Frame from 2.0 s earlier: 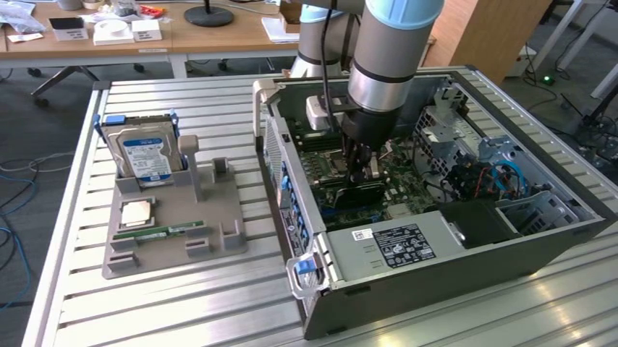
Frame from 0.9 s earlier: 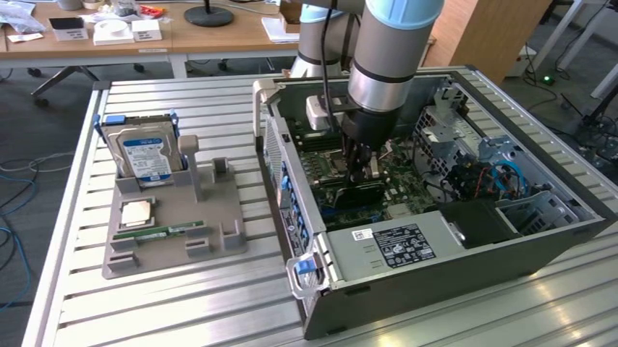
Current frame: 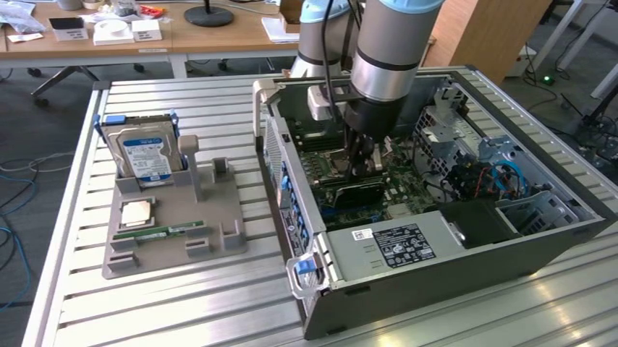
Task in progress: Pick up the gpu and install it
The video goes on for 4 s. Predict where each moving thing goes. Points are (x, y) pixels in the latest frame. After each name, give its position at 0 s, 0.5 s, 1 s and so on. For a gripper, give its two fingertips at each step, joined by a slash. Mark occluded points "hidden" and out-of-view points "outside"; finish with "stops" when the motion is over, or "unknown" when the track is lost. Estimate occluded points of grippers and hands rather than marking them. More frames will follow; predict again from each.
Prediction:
gripper: (352, 175)/(352, 175) (352, 173)/(352, 173) (352, 173)/(352, 173) (352, 173)/(352, 173) (352, 173)/(352, 174) (353, 171)/(353, 171) (355, 165)/(355, 165) (357, 160)/(357, 160) (358, 158)/(358, 158)

